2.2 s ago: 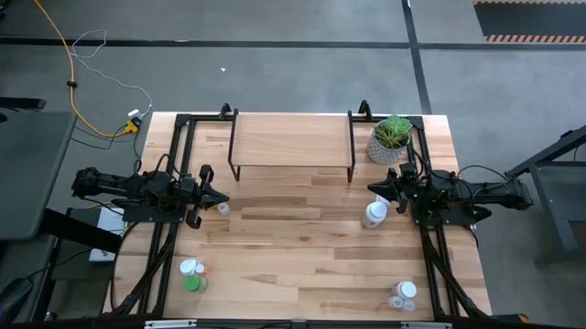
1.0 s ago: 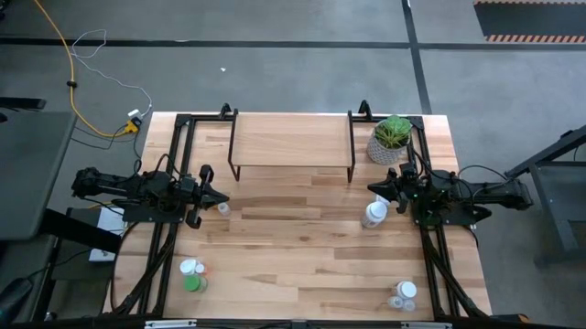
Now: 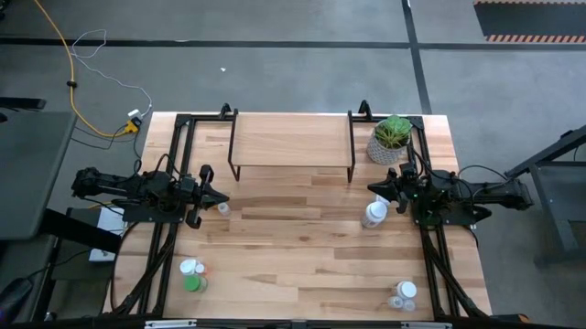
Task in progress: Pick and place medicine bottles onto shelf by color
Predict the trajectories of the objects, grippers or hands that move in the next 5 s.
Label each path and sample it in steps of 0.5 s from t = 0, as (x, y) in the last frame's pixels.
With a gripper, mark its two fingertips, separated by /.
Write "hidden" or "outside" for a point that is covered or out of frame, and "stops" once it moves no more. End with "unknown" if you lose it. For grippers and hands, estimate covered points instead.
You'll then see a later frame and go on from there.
robot's right gripper: (367, 187)/(367, 187) (367, 187)/(367, 187) (367, 187)/(367, 187) (367, 187)/(367, 187) (368, 180)/(368, 180) (381, 170)/(381, 170) (367, 179)/(367, 173) (382, 197)/(388, 190) (378, 204)/(385, 197) (375, 205)/(388, 193) (373, 207)/(388, 198)

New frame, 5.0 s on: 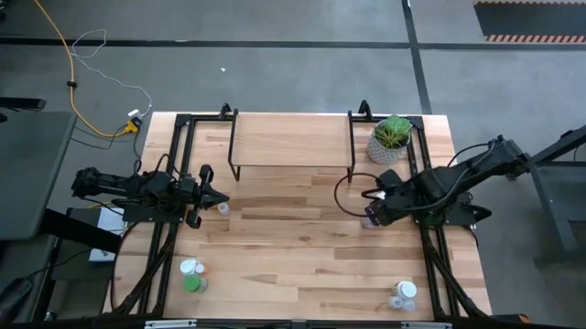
robot's right gripper: (373, 207)/(388, 198) (371, 213)/(387, 203) (372, 210)/(387, 200) (373, 211)/(388, 200) (372, 206)/(387, 196) (370, 211)/(384, 203) (367, 213)/(381, 204) (368, 208)/(383, 198) (366, 210)/(380, 199) (369, 216)/(383, 205) (371, 217)/(380, 209)

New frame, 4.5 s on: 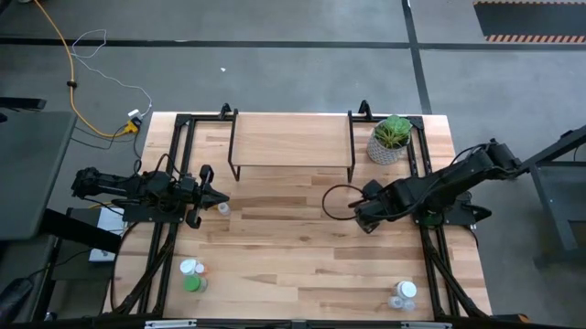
robot's right gripper: (369, 216)/(383, 205) (371, 217)/(380, 209) (335, 205)/(341, 194) (326, 136)/(336, 127) (332, 118)/(345, 113) (334, 115)/(347, 114) (334, 116)/(347, 113) (334, 116)/(347, 113) (333, 117)/(349, 112) (330, 121)/(347, 116) (325, 148)/(336, 134)

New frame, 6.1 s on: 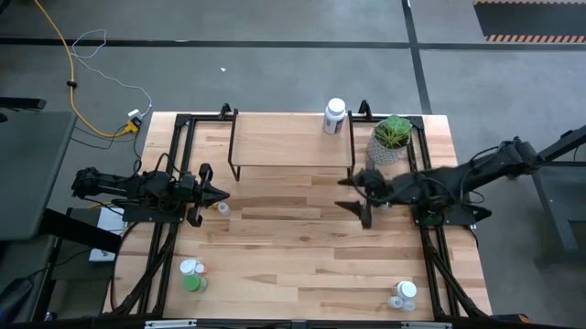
small white medicine bottle: (382, 200) hidden hidden hidden hidden (382, 200) (382, 200) (382, 200) (382, 200) (368, 201) (332, 203)
robot's right gripper: (334, 202)/(337, 183) (335, 209)/(335, 191) (332, 210)/(333, 192) (330, 208)/(332, 190) (353, 202)/(363, 189) (378, 195)/(394, 189) (377, 197)/(393, 191) (377, 200)/(393, 192) (380, 199)/(388, 195) (376, 202)/(384, 197) (337, 207)/(342, 200)

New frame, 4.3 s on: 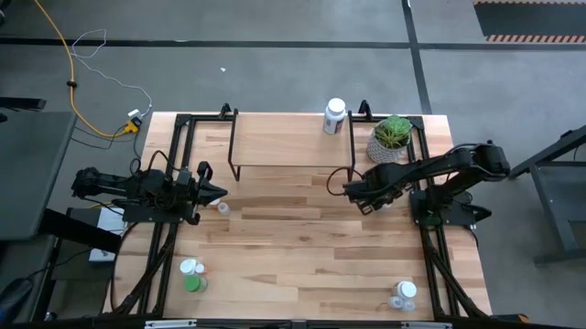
small white medicine bottle: (383, 200) (347, 202) (327, 193) (331, 166) (335, 139) stops
robot's right gripper: (380, 201)/(388, 197) (356, 207)/(362, 201) (328, 176)/(335, 168) (332, 138)/(340, 133) (335, 132)/(343, 128) stops

